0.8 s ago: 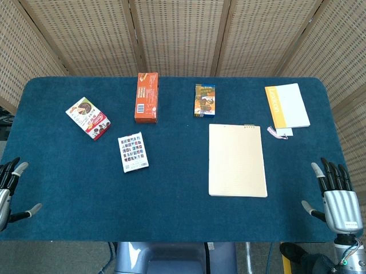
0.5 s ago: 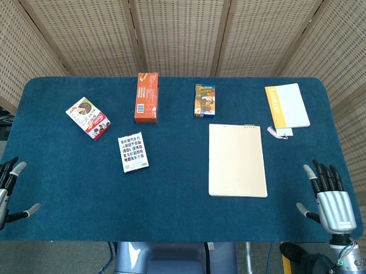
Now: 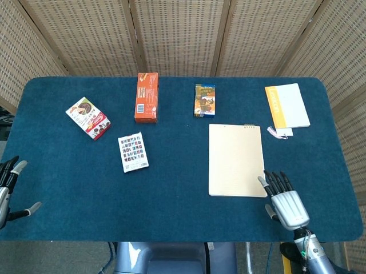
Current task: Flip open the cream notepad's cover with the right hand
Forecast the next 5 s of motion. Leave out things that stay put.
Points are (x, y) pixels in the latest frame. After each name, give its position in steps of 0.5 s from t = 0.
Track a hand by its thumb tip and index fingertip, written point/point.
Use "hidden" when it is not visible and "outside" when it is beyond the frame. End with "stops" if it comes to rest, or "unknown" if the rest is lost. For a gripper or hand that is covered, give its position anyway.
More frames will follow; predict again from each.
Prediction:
cream notepad: (237, 160) (237, 160) (237, 160) (237, 160) (236, 159) (235, 152) (234, 148) (234, 144) (235, 145) (234, 148) (229, 161)
small orange and blue box: (205, 100) (205, 100) (205, 100) (205, 100) (205, 100) (204, 99) (203, 95) (202, 92) stops
right robot hand: (266, 205)/(259, 177) (253, 201)/(242, 176) (242, 200)/(229, 176) (238, 197)/(227, 174) (236, 194)/(225, 172) (235, 185)/(225, 163) (233, 179)/(224, 159) (232, 173)/(224, 156) (233, 169)/(228, 159) (233, 169)/(228, 160) (231, 178)/(225, 172)

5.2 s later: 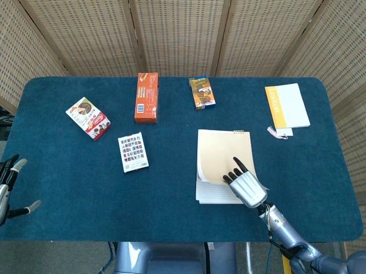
cream notepad: (226, 167) (218, 191) (218, 207) (217, 215) (217, 215) (217, 206) (213, 193) (206, 186) stops
left robot hand: (41, 201)/(26, 160) (41, 201)/(26, 160) (41, 201)/(26, 160) (40, 201)/(26, 160) (38, 200)/(22, 158) (38, 194)/(22, 154) (36, 189)/(18, 149) (33, 184)/(14, 146) (38, 187)/(21, 148) (43, 191)/(29, 150) (47, 194)/(36, 152)
right robot hand: (229, 183)/(224, 178) (225, 207)/(218, 204) (227, 224)/(221, 223) (226, 228)/(219, 228) (218, 202)/(212, 199) (206, 160)/(200, 155) (196, 133)/(190, 128) (185, 116)/(181, 111) (213, 135)/(207, 120) (240, 155)/(233, 129) (268, 174)/(260, 138)

